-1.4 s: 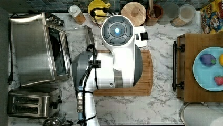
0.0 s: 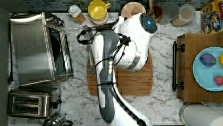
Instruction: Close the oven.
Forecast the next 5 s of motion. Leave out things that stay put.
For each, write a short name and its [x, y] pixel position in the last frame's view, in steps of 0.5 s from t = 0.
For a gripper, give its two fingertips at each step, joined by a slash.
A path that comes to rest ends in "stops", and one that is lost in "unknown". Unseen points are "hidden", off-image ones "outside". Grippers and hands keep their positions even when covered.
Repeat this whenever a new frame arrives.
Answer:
glass toaster oven door: [81, 52] [81, 52] [81, 52] [81, 52] [81, 52] [81, 52] [81, 52] [81, 52] [80, 52] [74, 51] [62, 52]
gripper: [99, 49]/[97, 50] [106, 51]/[104, 51] [105, 48]/[103, 48] [104, 46]/[101, 46] [101, 48]/[99, 48] [97, 48]/[95, 48] [97, 48]/[95, 49] [97, 49]/[95, 49] [95, 49]/[93, 49] [85, 48]/[83, 49] [63, 50]/[60, 52]

